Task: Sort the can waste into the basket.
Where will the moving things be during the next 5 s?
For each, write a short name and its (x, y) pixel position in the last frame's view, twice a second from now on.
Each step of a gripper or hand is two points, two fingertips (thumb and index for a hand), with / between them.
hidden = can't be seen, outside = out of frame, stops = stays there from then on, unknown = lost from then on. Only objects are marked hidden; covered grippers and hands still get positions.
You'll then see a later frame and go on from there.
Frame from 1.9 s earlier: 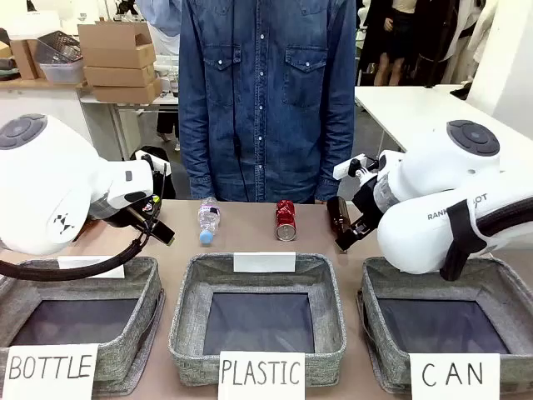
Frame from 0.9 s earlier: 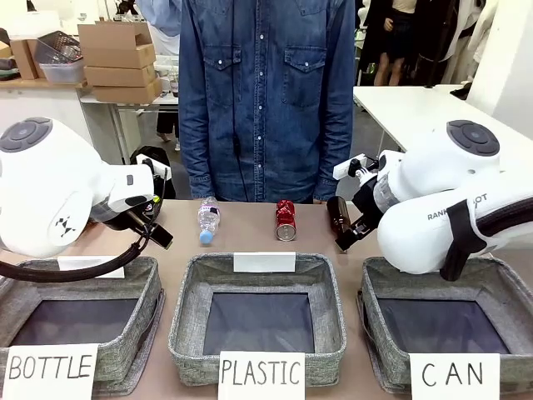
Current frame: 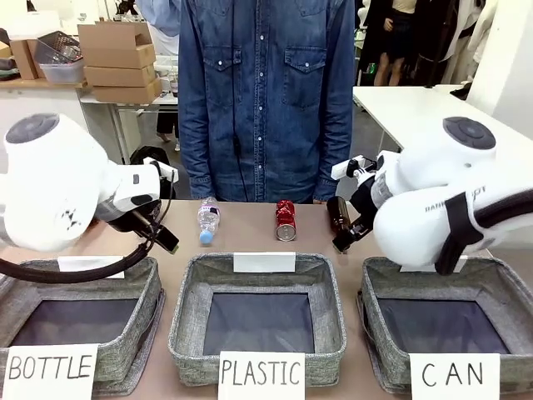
dark brown glass bottle: (339, 221) (339, 221) (339, 221) (339, 221) (339, 221) (339, 221) (339, 221) (297, 150) (269, 44) (259, 26) (215, 29)
hand on the left: outside outside outside outside outside outside outside outside (234, 149)/(237, 161) (245, 55)/(259, 70) (225, 13)/(226, 38)
hand on the right: (314, 205)/(320, 215) (315, 206)/(320, 215) (313, 205)/(319, 215) (314, 206)/(320, 215) (316, 207)/(324, 216) (320, 211)/(334, 219) (323, 214)/(343, 222) (286, 138)/(291, 166) (276, 47)/(255, 57) (273, 30)/(246, 48) (287, 155)/(280, 165)
robot's left gripper: (174, 251)/(147, 234) (138, 198)/(109, 181) (131, 196)/(105, 184) (26, 121)/(39, 155) outside outside (10, 95)/(19, 139) (127, 152)/(108, 174) (129, 150)/(111, 172) (151, 184)/(125, 198) (63, 120)/(47, 147)
robot's right gripper: (363, 231)/(336, 247) (395, 176)/(363, 190) (395, 181)/(364, 186) (470, 173)/(474, 129) outside (529, 165)/outside stops

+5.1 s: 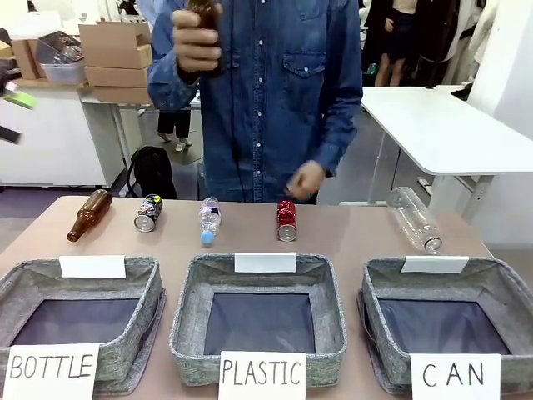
dark brown glass bottle: (204, 30) (115, 235) (78, 316) stops
small plastic bottle with blue cap: (208, 220) (208, 220) (208, 220) (208, 220) (208, 220) (208, 220) (208, 220) (208, 220) (214, 198) (229, 52) (246, 73)
hand on the left: (220, 8)/(217, 36) (135, 223)/(104, 247) (115, 246)/(72, 262) (142, 188)/(108, 196) (175, 198)/(160, 207) (192, 202)/(185, 212) (207, 180)/(204, 191) (219, 198)/(212, 205) (228, 194)/(209, 202) (207, 65)/(217, 51) (233, 66)/(244, 86)
hand on the right: (291, 187)/(289, 193) (304, 197)/(308, 202) (309, 202)/(315, 208) (305, 202)/(311, 209) (295, 201)/(301, 208) (292, 202)/(298, 209) (298, 204)/(304, 212) (301, 205)/(307, 213) stops
robot's left gripper: (31, 108)/(19, 140) (16, 131)/(6, 162) outside outside outside (106, 180)/(78, 189) (132, 187)/(103, 192) (140, 197)/(107, 202) (145, 187)/(114, 196) (79, 172)/(55, 191) (86, 177)/(60, 194)

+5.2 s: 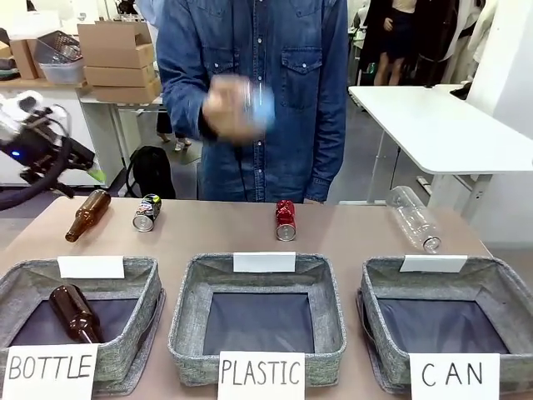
small plastic bottle with blue cap: (252, 105) (248, 212) (244, 320) stops
large clear plastic bottle: (413, 219) (413, 219) (413, 219) (413, 219) (413, 219) (413, 219) (413, 219) (370, 188) (326, 158) (297, 186) (272, 229)
black and lime can: (147, 212) (147, 212) (147, 212) (147, 212) (147, 212) (147, 212) (146, 213) (115, 203) (84, 193) (78, 197) (78, 206)
hand on the left: (250, 86)/(256, 126) (262, 175)/(255, 202) (273, 264)/(254, 278) (245, 173)/(245, 182) (199, 202)/(192, 211) (197, 202)/(190, 212) (210, 202)/(204, 212) stops
hand on the right: (304, 204)/(310, 212) (308, 203)/(314, 211) (312, 202)/(318, 210) (306, 204)/(312, 212) (294, 202)/(300, 211) (290, 202)/(297, 210) (306, 202)/(316, 206) (304, 165)/(307, 187) (303, 127)/(298, 169) (287, 155)/(291, 189) (269, 200)/(284, 219)
robot's left gripper: (103, 182)/(76, 196) (125, 190)/(97, 202) (86, 177)/(62, 193) (132, 192)/(104, 202) (160, 211)/(130, 215) (157, 222)/(143, 222) (151, 222)/(148, 222) (150, 212)/(138, 213) (108, 189)/(95, 189) (57, 203)/(47, 200) (74, 217)/(65, 213)

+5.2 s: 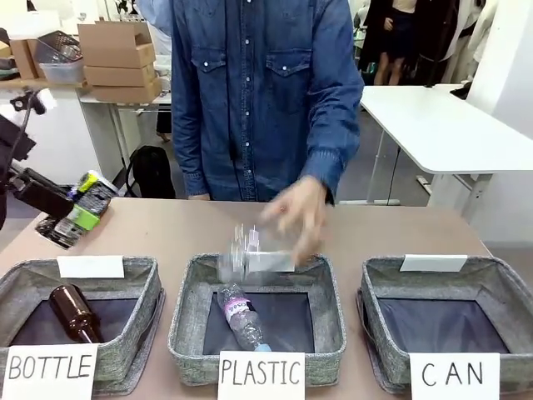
small plastic bottle with blue cap: (244, 319) (222, 320) (209, 323) stops
large clear plastic bottle: (262, 246) (262, 312) (266, 316) stops
black and lime can: (78, 209) hidden hidden (108, 186) (386, 223) (427, 287) (451, 286) (455, 312) (481, 347) stops
amber glass bottle: hidden (89, 214) (89, 214) (89, 214) hidden (89, 214) (89, 216) (123, 195) (226, 111) (172, 114) (95, 218)
hand on the left: (209, 201)/(203, 211) (208, 198)/(202, 210) outside outside outside (199, 200)/(188, 206) (137, 210)/(115, 211) (137, 190)/(119, 196) (226, 103)/(238, 125) (188, 125)/(168, 129) (116, 217)/(89, 230)
hand on the right: (261, 217)/(281, 231) (262, 268)/(283, 298) (301, 153)/(292, 162) (300, 200)/(306, 208) (298, 209)/(306, 223) outside outside outside outside outside outside
robot's left gripper: (94, 224)/(90, 219) (0, 216)/(12, 210) outside (137, 206)/(144, 197) (389, 242)/(380, 229) (456, 314)/(447, 297) (457, 308)/(449, 292) (466, 314)/(452, 287) (461, 313)/(442, 276) (443, 310)/(424, 276) (374, 281)/(360, 251)

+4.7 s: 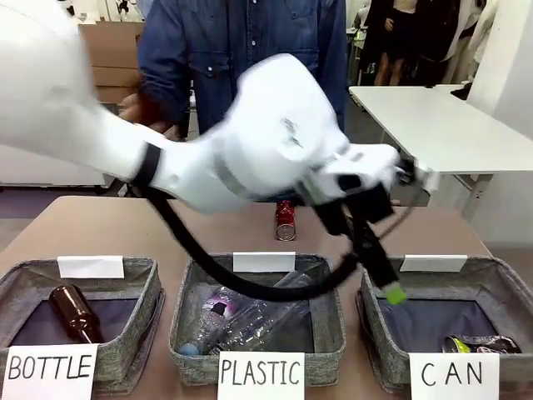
amber glass bottle: (150, 115) (58, 287) (37, 323) stops
hand on the left: (172, 133)/(140, 131) (78, 274)/(55, 297) (41, 308)/(32, 335) outside outside outside outside (212, 200)/(206, 210) stops
robot's left gripper: (404, 302)/(388, 270) (380, 288)/(365, 258) (369, 270)/(356, 242) (369, 264)/(355, 237) (289, 229)/(284, 210) (130, 141)/(120, 154) (75, 112)/(65, 156) (51, 86)/(55, 139) (60, 93)/(59, 144) stops
robot's right gripper: outside outside outside outside outside outside (390, 148)/(395, 90) (384, 153)/(385, 99) (379, 155)/(380, 100) (379, 155)/(380, 100) (345, 182)/(312, 153)

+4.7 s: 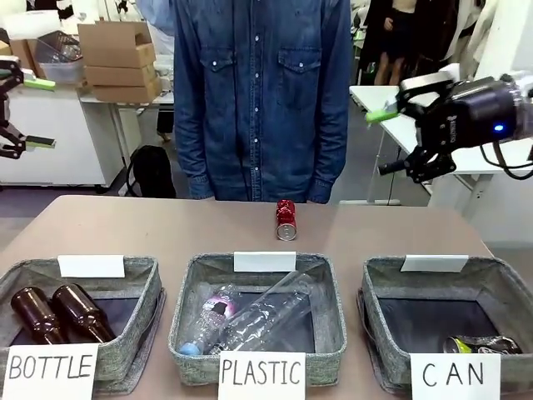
red can: (286, 220) (286, 220) (286, 220) (286, 220) (286, 220) (286, 220) (286, 220) (286, 220) (286, 219) (287, 216) (303, 194)
robot's right gripper: (374, 175)/(362, 127) (342, 184)/(307, 161) (342, 184)/(307, 161) (346, 186)/(309, 167) (324, 185)/(289, 168) (301, 210)/(270, 202) (301, 224)/(271, 220) (288, 224)/(272, 222) (288, 225)/(275, 224) (285, 225)/(277, 224) (299, 203)/(290, 202)

